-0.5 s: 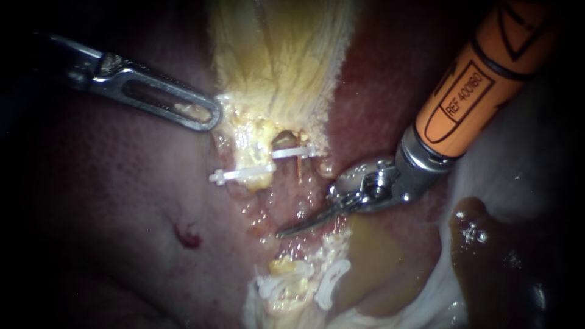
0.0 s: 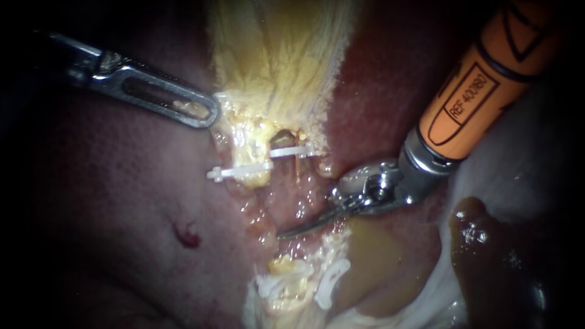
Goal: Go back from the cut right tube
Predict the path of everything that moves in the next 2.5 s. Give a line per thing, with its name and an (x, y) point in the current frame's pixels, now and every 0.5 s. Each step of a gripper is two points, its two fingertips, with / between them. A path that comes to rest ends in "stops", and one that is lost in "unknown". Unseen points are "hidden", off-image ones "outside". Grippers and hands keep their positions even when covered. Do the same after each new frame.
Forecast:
yellow gallbladder with clipped tubes: (277, 77) (277, 77) (277, 77) (282, 79) (287, 80) (292, 82)
left gripper (fenestrated forceps): (218, 116)/(215, 120) (218, 116)/(215, 120) (218, 116)/(215, 120) (235, 125)/(232, 129) (253, 133)/(250, 137) (271, 142)/(267, 146)
right gripper (curved scissors): (278, 236)/(279, 238) (272, 215)/(283, 246) (314, 185)/(322, 233) (333, 176)/(340, 225) (352, 167)/(358, 218) (370, 158)/(376, 210)

